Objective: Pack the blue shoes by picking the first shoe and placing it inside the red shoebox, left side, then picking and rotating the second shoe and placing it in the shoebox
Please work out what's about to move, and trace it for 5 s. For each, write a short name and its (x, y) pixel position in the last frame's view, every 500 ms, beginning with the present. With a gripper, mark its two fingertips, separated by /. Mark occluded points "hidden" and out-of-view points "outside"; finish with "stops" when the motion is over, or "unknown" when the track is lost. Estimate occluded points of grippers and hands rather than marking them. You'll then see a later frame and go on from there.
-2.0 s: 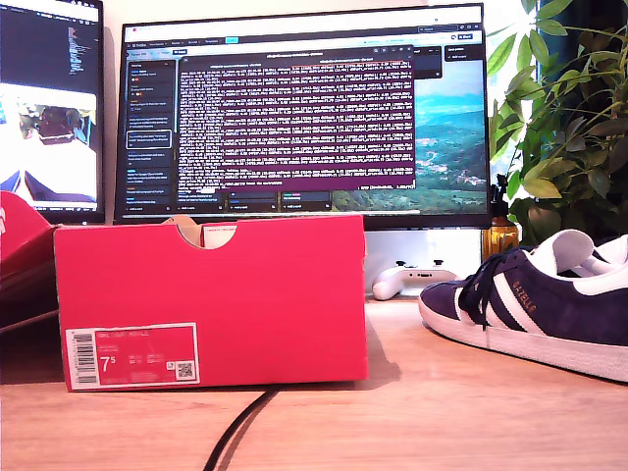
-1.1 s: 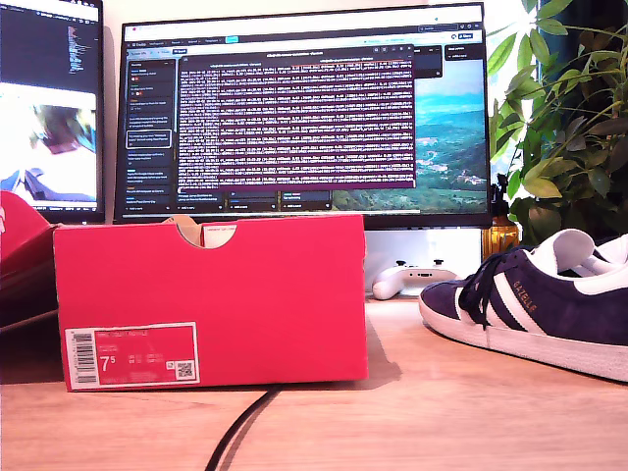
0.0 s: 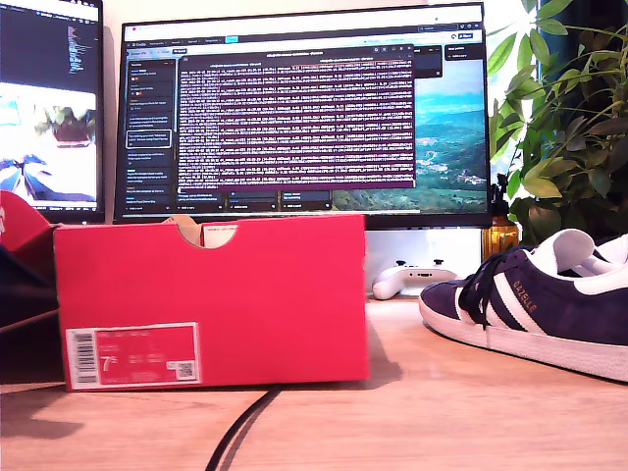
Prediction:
blue sneaker with white stripes: (543, 309) (543, 309) (543, 309) (543, 309) (546, 311) (515, 210) (415, 194) (314, 177) (266, 194) (253, 232) (240, 271)
red shoebox: (195, 298) (214, 299) stops
left gripper: (59, 302)/(58, 292) (81, 318)/(80, 310) stops
right gripper: outside outside outside (560, 322)/(593, 287) (551, 337)/(569, 316) (467, 218)/(489, 208) (371, 190)/(392, 188) (274, 161)/(296, 167) (227, 174)/(249, 182) (214, 214)/(235, 221) (200, 253)/(222, 260)

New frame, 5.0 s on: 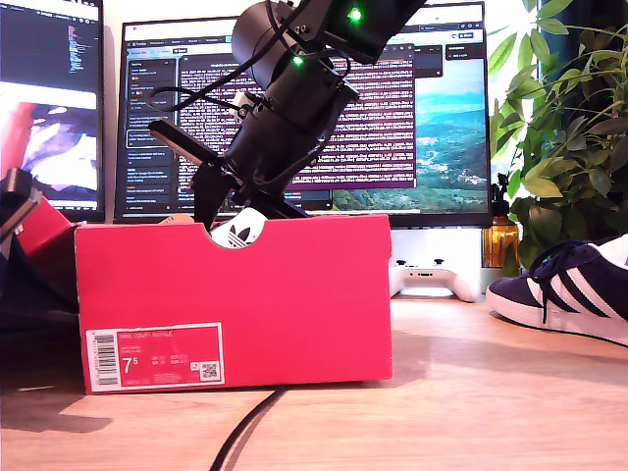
blue sneaker with white stripes: (240, 271) (226, 292) stops
left gripper: (80, 320)/(80, 312) (80, 320)/(78, 312) (80, 321)/(78, 313) (77, 348)/(75, 339) (71, 369)/(69, 361) stops
right gripper: (200, 253)/(222, 260) (163, 226)/(201, 255) (192, 185)/(226, 210) (302, 162)/(351, 167) (417, 153)/(475, 145) (480, 117)/(547, 103) (563, 111)/(625, 97) (618, 130)/(626, 123) outside outside (626, 287)/(626, 277)

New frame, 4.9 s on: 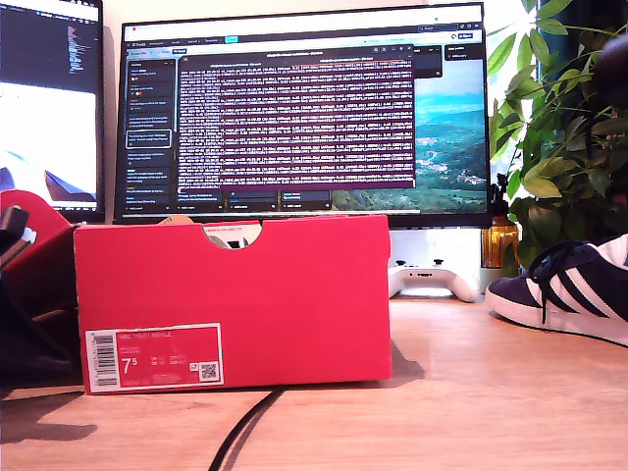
blue sneaker with white stripes: (226, 292) (226, 292) (226, 292) (226, 292) (226, 292) (226, 292) (229, 290) (230, 290) (233, 290) (237, 290) (246, 292)
blue sneaker with white stripes: (577, 291) (559, 283) (525, 160) (424, 104) (323, 48) (316, 153) (304, 167) (322, 222) hidden hidden hidden
red shoebox: (213, 299) (213, 299) (213, 299) (213, 299) (213, 299) (213, 299) (216, 296) (217, 296) (220, 296) (223, 295) (229, 297)
black cable: (238, 425) (238, 425) (238, 425) (238, 425) (238, 425) (238, 425) (239, 424) (240, 424) (244, 425) (249, 425) (262, 426)
left gripper: (72, 369)/(70, 361) (73, 369)/(71, 361) (73, 369)/(71, 361) (74, 368)/(72, 360) (76, 367)/(74, 359) (80, 317)/(78, 309) (83, 290)/(82, 283) (85, 288)/(84, 281) (89, 285)/(88, 277) (93, 291)/(92, 283) (102, 299)/(101, 291)
right gripper: (626, 289)/(626, 280) (626, 275)/(626, 267) (603, 147)/(616, 142) (484, 89)/(496, 88) (365, 31)/(375, 34) (343, 113)/(353, 118) (328, 128)/(338, 132) (314, 179)/(324, 183) (313, 178)/(321, 179) (315, 177)/(322, 177) (321, 192)/(328, 194)

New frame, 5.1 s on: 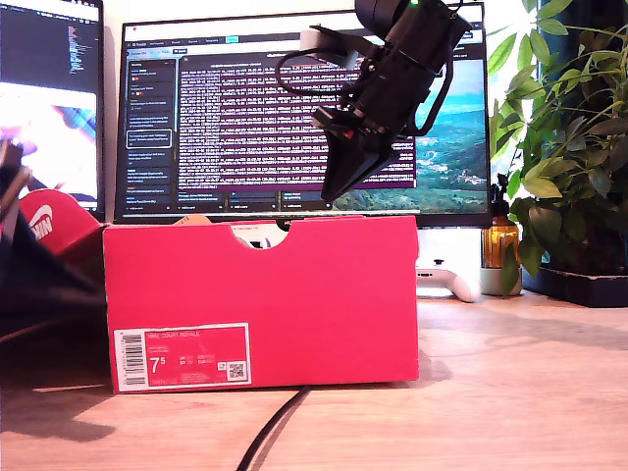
left gripper: (105, 301)/(104, 292) (55, 301)/(53, 292) outside outside outside outside outside outside outside outside outside
right gripper: (323, 199)/(330, 202) (325, 183)/(332, 185) (347, 174)/(354, 176) (371, 167)/(379, 168) (476, 214)/(485, 212) outside outside outside outside outside outside

